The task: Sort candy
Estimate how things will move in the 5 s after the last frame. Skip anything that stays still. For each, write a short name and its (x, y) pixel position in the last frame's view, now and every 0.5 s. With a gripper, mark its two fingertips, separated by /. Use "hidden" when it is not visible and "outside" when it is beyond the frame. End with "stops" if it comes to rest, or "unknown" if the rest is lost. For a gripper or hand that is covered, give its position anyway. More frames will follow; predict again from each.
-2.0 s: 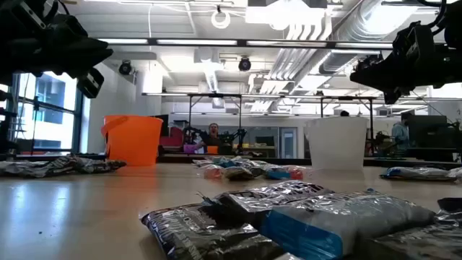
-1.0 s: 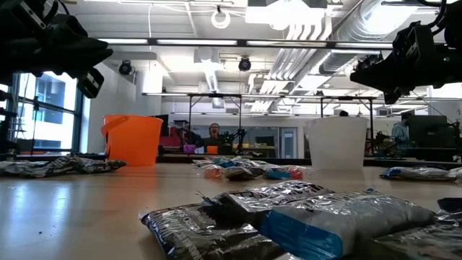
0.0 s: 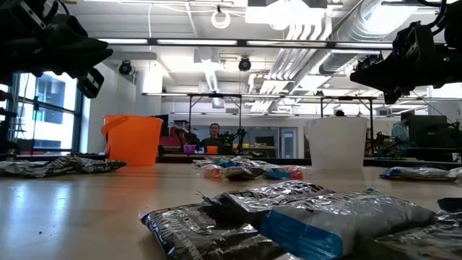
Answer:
robot's left gripper: (110, 51)/(107, 46) (110, 51)/(107, 46) (110, 51)/(107, 46) (110, 51)/(107, 47) (110, 51)/(107, 46) (115, 54)/(112, 50) (120, 58)/(118, 54) (121, 43)/(119, 38) outside (115, 5)/(113, 0) (124, 28)/(122, 24)

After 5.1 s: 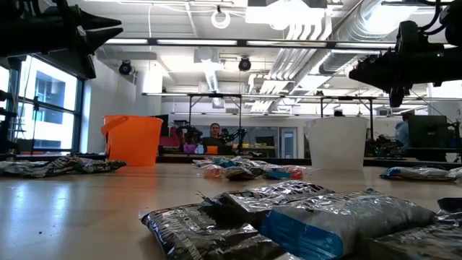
robot's left gripper: (124, 28)/(122, 24) (124, 29)/(123, 25) outside outside (139, 16)/(140, 14) (149, 53)/(150, 51) (118, 51)/(117, 49) (115, 77)/(114, 72) (115, 111)/(120, 110) (121, 132)/(128, 135) (99, 158)/(108, 162)
robot's right gripper: (349, 75)/(349, 76) (349, 64)/(349, 65) (354, 16)/(354, 17) (344, 14)/(345, 14) (366, 34)/(367, 34) (377, 43)/(378, 43) (382, 43)/(382, 43) (382, 43)/(382, 43) (382, 43)/(382, 43) (382, 42)/(382, 43) (389, 36)/(389, 36)

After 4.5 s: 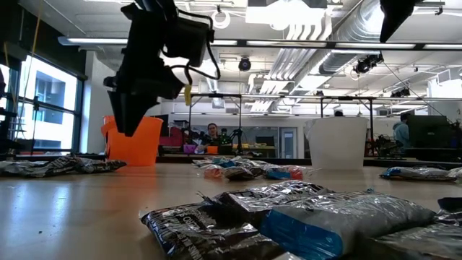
brown wrapped candy bar: (102, 165) (101, 165) (99, 165) (97, 165) (124, 136) (136, 104) hidden hidden hidden hidden hidden
robot's left gripper: (121, 132)/(128, 135) (99, 158)/(108, 162) (92, 177)/(103, 181) (98, 177)/(98, 177) (133, 136)/(134, 136) (146, 95)/(146, 95) (138, 103)/(141, 103) (143, 105)/(151, 101) (84, 114)/(92, 112) (77, 146)/(87, 147) (80, 159)/(91, 159)
robot's right gripper: (382, 42)/(382, 43) (389, 36)/(389, 36) (387, 37)/(387, 37) (387, 37)/(387, 37) (386, 37)/(386, 37) (379, 35)/(379, 36) stops

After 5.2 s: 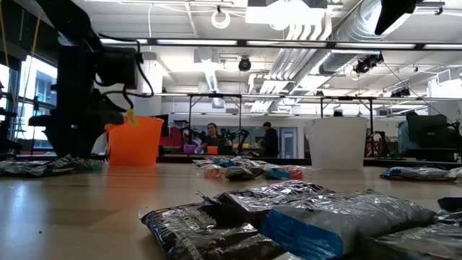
dark wrapped candy bar: (71, 161) (95, 142) (119, 123) (143, 103) (141, 71) (137, 74) hidden hidden hidden hidden hidden
robot's left gripper: (68, 169)/(80, 169) (67, 173)/(78, 173) (87, 163)/(87, 163) (143, 103)/(144, 103) (141, 73)/(141, 73) (135, 79)/(140, 78) (137, 83)/(144, 80) (96, 86)/(106, 82) (90, 103)/(98, 101) (91, 135)/(96, 137) (77, 154)/(81, 157)

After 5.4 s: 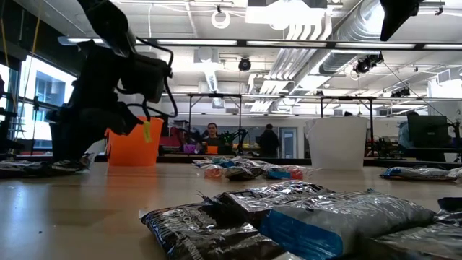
green candy in clear wrapper: (78, 162) (80, 162) (120, 144) (155, 101) (191, 57) (227, 13) (227, 11) (230, 4) (241, 3) (244, 3) (245, 3)
robot's left gripper: (55, 174)/(61, 177) (64, 176)/(64, 176) (118, 145)/(118, 145) (193, 81)/(193, 81) (221, 37)/(221, 37) (231, 22)/(231, 22) (230, 20)/(230, 20) (234, 11)/(234, 11) (249, 10)/(249, 10) stops
robot's right gripper: (383, 42)/(383, 42) (379, 41)/(380, 41) (376, 40)/(376, 41) (342, 27)/(342, 28) (307, 21)/(308, 23) (261, 6)/(264, 11) outside/(244, 5) outside outside outside/(243, 0) (246, 8)/(249, 11)

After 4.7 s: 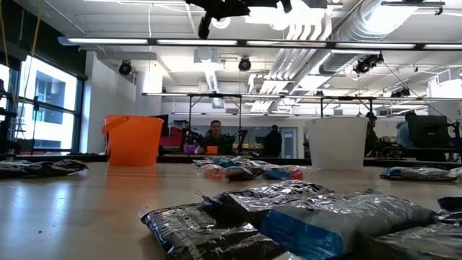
green candy in clear wrapper: (245, 3) (245, 3) (245, 3) (246, 3) (249, 2) (250, 2) (250, 2) (255, 3) (272, 15) (301, 41) (329, 68)
robot's left gripper: (250, 11)/(250, 11) (249, 14)/(249, 14) (249, 13)/(249, 13) (250, 10)/(250, 10) (252, 5)/(252, 5) (252, 5)/(252, 5) (252, 5)/(252, 5) (251, 9)/(255, 1) (242, 32)/(247, 24) (241, 34)/(246, 25) (244, 30)/(249, 20)
robot's right gripper: (242, 1)/(245, 5) (249, 7)/(253, 10) (251, 5)/(254, 8) outside/(252, 4) outside/(247, 2) outside/(243, 1) outside (243, 0)/(243, 1) (282, 16)/(282, 16) (330, 53)/(330, 53) (330, 74)/(331, 75)

